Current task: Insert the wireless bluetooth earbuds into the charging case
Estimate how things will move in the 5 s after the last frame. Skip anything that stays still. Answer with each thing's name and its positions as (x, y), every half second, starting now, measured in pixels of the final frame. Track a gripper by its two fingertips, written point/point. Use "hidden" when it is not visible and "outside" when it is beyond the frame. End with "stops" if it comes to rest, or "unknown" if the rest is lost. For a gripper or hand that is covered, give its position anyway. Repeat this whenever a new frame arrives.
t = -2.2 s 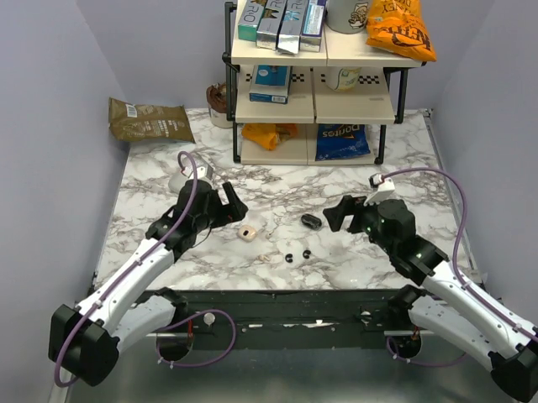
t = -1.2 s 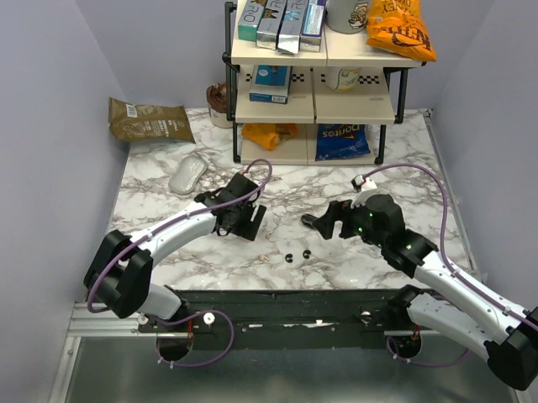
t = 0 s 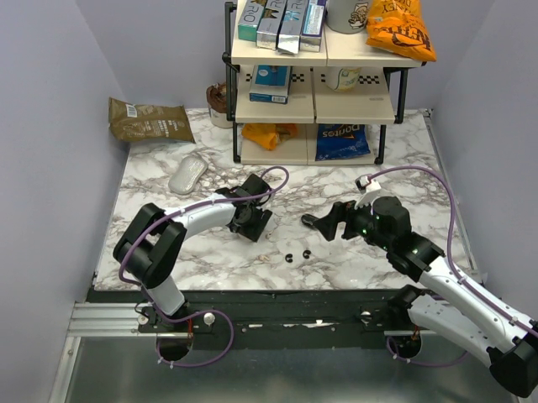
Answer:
robot's left gripper: (241, 231)/(256, 239) (242, 231)/(256, 238) (256, 200)/(270, 207) (284, 214)/(293, 229) (289, 216)/(297, 233) (288, 214)/(297, 232) (285, 214)/(294, 231) (283, 214)/(293, 231) (284, 214)/(293, 231) (283, 213)/(293, 230) (285, 210)/(296, 226)
robot's right gripper: (315, 221)/(336, 215) (315, 221)/(336, 215) (312, 210)/(333, 204) (301, 211)/(320, 200) (291, 222)/(309, 210) (289, 224)/(307, 213) (292, 219)/(311, 209) (292, 218)/(307, 209) (290, 217)/(300, 212) (292, 214)/(294, 213) (295, 213)/(296, 212)

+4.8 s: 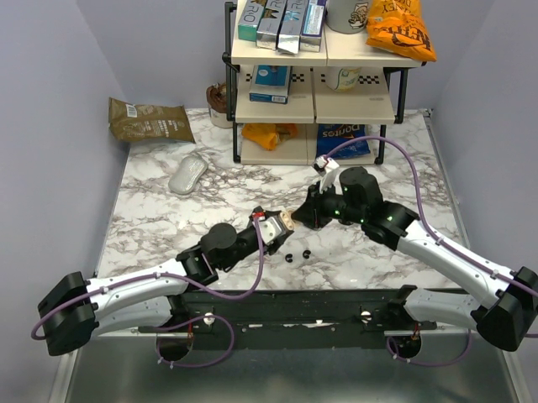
beige charging case: (288, 220) (292, 215) (294, 217) (294, 223) (294, 225) (294, 225) (293, 225) (293, 225) (273, 223) (240, 216) (222, 215)
robot's left gripper: (283, 213)/(294, 229) (276, 202)/(296, 226) (276, 202)/(294, 228) (295, 219)/(296, 244) (298, 224)/(297, 244) (298, 222)/(298, 240) (299, 225)/(299, 239) (299, 230)/(299, 236) (278, 226)/(281, 232) (246, 217)/(250, 221) (229, 216)/(234, 218)
robot's right gripper: (293, 214)/(294, 214) (296, 209)/(297, 208) (306, 205)/(307, 203) (298, 211)/(298, 209) (297, 216)/(298, 214) (296, 216)/(296, 215) (295, 217)/(295, 215) (294, 218)/(295, 215) (299, 207)/(313, 194) (287, 234)/(297, 229) (263, 247)/(272, 238)

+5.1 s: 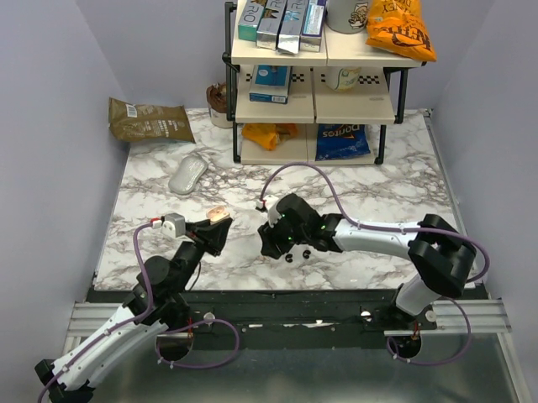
beige charging case: (219, 215) (214, 216) (212, 216) (212, 216) (213, 216) (218, 210) (241, 193) (276, 175) (292, 171) (294, 174) (295, 176)
robot's left gripper: (225, 216)/(231, 218) (220, 217)/(225, 218) (218, 216)/(224, 218) (218, 216)/(224, 217) (219, 217)/(224, 218) (221, 214)/(227, 215) (246, 195)/(252, 198) (286, 168)/(291, 174) (300, 171)/(305, 177) (304, 176)/(308, 182) (305, 177)/(308, 183)
robot's right gripper: (262, 252)/(270, 242) (258, 259)/(264, 250) (257, 260)/(263, 252) (259, 257)/(262, 253) (261, 253)/(263, 251) (273, 235)/(275, 233) (293, 185)/(296, 184) (315, 164)/(318, 162) (312, 162)/(315, 160) (302, 166)/(305, 164) (303, 171)/(306, 169)

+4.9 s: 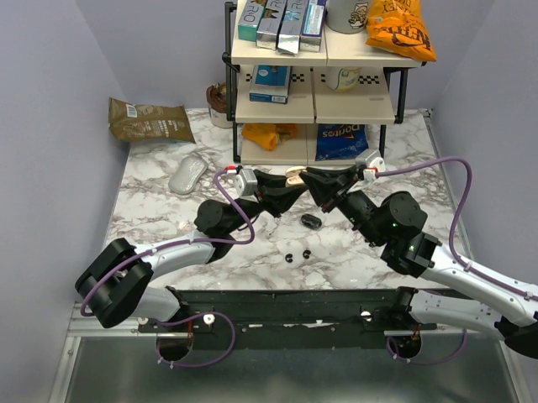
robot's left gripper: (305, 177)/(308, 183) (305, 177)/(308, 184) (305, 178)/(309, 184) (305, 179)/(309, 185) (304, 186)/(307, 192) (307, 193)/(309, 200) (304, 186)/(306, 195) (303, 180)/(306, 189) stops
robot's right gripper: (302, 171)/(305, 168) (304, 170)/(307, 168) (302, 170)/(305, 169) (304, 170)/(307, 168) (307, 170)/(310, 169) (310, 177)/(313, 175) (310, 182)/(313, 179) (306, 177)/(309, 174) (309, 169)/(312, 167) (306, 170)/(308, 168) (305, 172)/(308, 170)

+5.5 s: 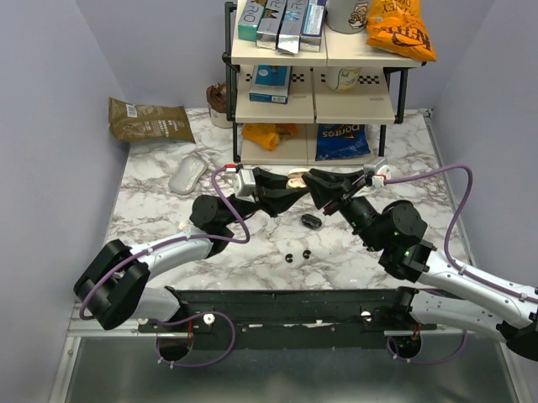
beige charging case: (297, 179) (285, 178) (242, 193) (229, 201) (230, 201) stops
beige earbud: (301, 181) (290, 181) (247, 194) (235, 203) (236, 203) stops
robot's left gripper: (307, 179)/(309, 186) (292, 176)/(296, 184) (249, 191)/(254, 198) (238, 199)/(243, 206) (239, 200)/(244, 206) stops
robot's right gripper: (304, 173)/(310, 169) (324, 170)/(336, 165) (286, 210)/(294, 205) (263, 234)/(273, 225) (266, 239)/(274, 232) (263, 235)/(270, 229) (266, 238)/(275, 232) (269, 241)/(278, 234) (268, 238)/(274, 233) (269, 236)/(273, 235) (264, 237)/(276, 233)

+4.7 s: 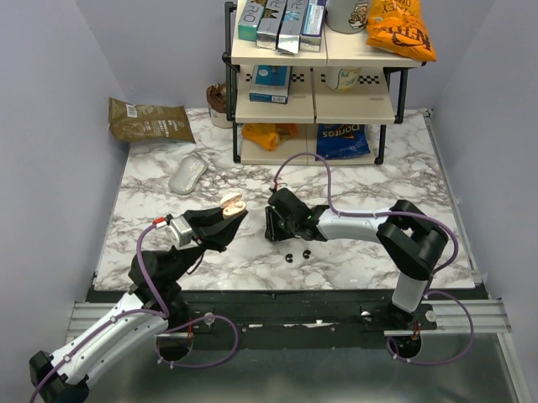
robot's right gripper: (266, 236)/(274, 235) (270, 239)/(279, 233) (269, 245)/(276, 236) (268, 246)/(275, 238) (268, 246)/(276, 237) (274, 248)/(284, 237) (285, 239)/(285, 239) (280, 247)/(280, 247) (272, 246)/(272, 246) (266, 235)/(266, 235) (266, 231)/(266, 231)

